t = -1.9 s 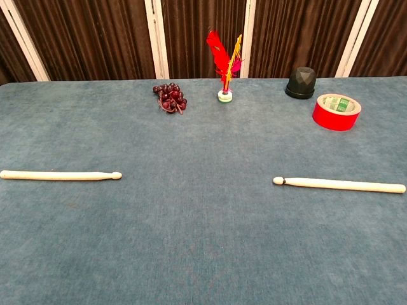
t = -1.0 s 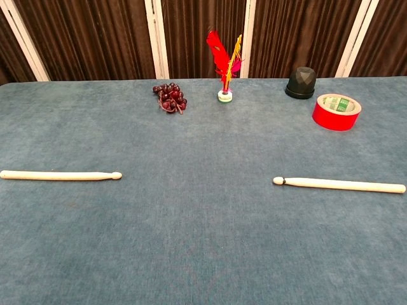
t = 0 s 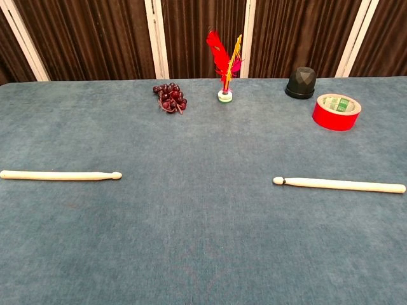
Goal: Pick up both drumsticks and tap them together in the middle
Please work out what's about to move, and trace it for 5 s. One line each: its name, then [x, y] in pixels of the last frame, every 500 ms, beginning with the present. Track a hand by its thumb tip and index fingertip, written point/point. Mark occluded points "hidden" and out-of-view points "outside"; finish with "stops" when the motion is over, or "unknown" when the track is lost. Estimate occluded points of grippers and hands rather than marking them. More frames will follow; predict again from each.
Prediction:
plain wooden drumstick: [61, 176] [61, 176] [61, 176] [61, 176] [60, 178] [60, 176] [60, 177] [60, 172] [58, 170] [52, 149] [11, 100]
left robot hand: outside [10, 163]/[24, 139] [25, 182]/[37, 163] [39, 184]/[46, 172] [40, 184]/[46, 174] [37, 183]/[42, 173] [40, 185]/[43, 175] [38, 182]/[41, 172] [35, 180]/[38, 170] [29, 161]/[31, 150] outside

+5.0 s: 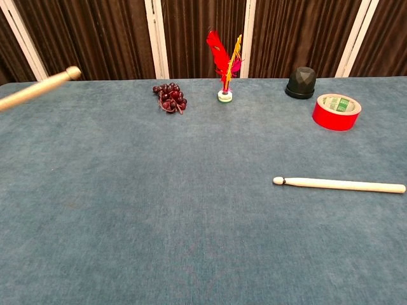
plain wooden drumstick: [11, 100] [6, 64] [27, 49] [28, 41] [17, 36] [12, 40] stops
right robot hand: outside outside [372, 180]/[362, 152] [362, 188]/[357, 166] [356, 194]/[354, 173] [352, 191]/[352, 175] [348, 190]/[350, 177] [345, 190]/[348, 179] [345, 187]/[348, 177] [345, 187]/[348, 178] [344, 189]/[348, 181]

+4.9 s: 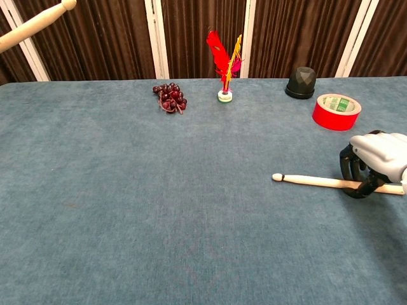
plain wooden drumstick: [11, 39] [13, 43] [15, 41] [13, 38] [7, 32] [6, 34] [6, 36] [5, 37] [4, 37] [4, 35] [4, 33]
right robot hand: [344, 189]/[348, 180] [344, 190]/[350, 182] [347, 192]/[352, 183] [346, 186]/[352, 182] [346, 178]/[352, 175] [351, 185]/[343, 159] [352, 188]/[344, 163] [348, 186]/[346, 169] [346, 185]/[346, 173] [346, 186]/[348, 175] [346, 186]/[348, 176]

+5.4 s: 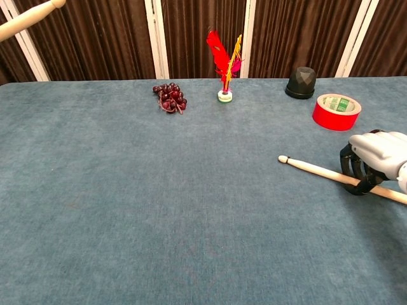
plain wooden drumstick: [3, 32] [2, 33] [4, 36] [16, 44] [77, 54] [108, 43] [123, 47] [153, 51] [171, 47] [183, 42] [196, 45]
wooden drumstick with black ring: [345, 179] [340, 176] [338, 155] [346, 112] [360, 58] [326, 46] [272, 53] [249, 51] [247, 40] [243, 40] [238, 44]
left robot hand: outside outside outside outside [57, 78]/[55, 65] [86, 70]/[84, 58] [100, 74]/[98, 61] [128, 81]/[126, 68] [150, 80]/[147, 67] [163, 76]/[160, 63] [174, 80]/[172, 66]
right robot hand: [345, 186]/[347, 176] [339, 183]/[342, 173] [338, 163]/[341, 152] [346, 120]/[350, 109] [360, 66]/[364, 54] [327, 55]/[331, 42] [274, 61]/[278, 49] [251, 60]/[256, 48] [247, 48]/[254, 35] [245, 50]/[251, 37] [240, 54]/[246, 41]

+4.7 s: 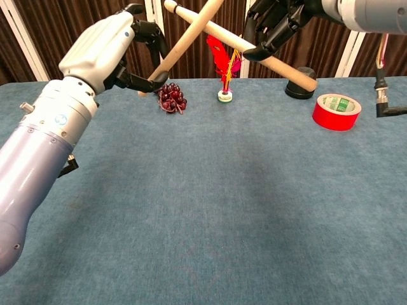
plain wooden drumstick: [187, 39] [202, 48] [203, 48] [169, 25] [59, 51] [9, 95] [14, 137] [37, 156] [54, 160] [75, 165] [87, 169]
wooden drumstick with black ring: [241, 44] [236, 44] [235, 42] [273, 50] [323, 86] [346, 133] [350, 167] [351, 174] [360, 170] [370, 171] [373, 174]
left robot hand: [167, 74]/[165, 60] [179, 84]/[177, 70] [182, 84]/[179, 69] [150, 60]/[146, 46] [43, 74]/[42, 58] outside [1, 160]/[6, 148] [17, 164]/[23, 152] [36, 166]/[42, 156] [54, 170]/[63, 158] [61, 170]/[79, 151]
right robot hand: [244, 55]/[249, 42] [238, 53]/[244, 41] [237, 50]/[242, 37] [275, 59]/[280, 47] [322, 94]/[325, 83] [349, 141]/[350, 130] [356, 175]/[355, 164] [357, 182]/[356, 170] [367, 178]/[365, 167] [377, 178]/[375, 167] [386, 184]/[369, 160]

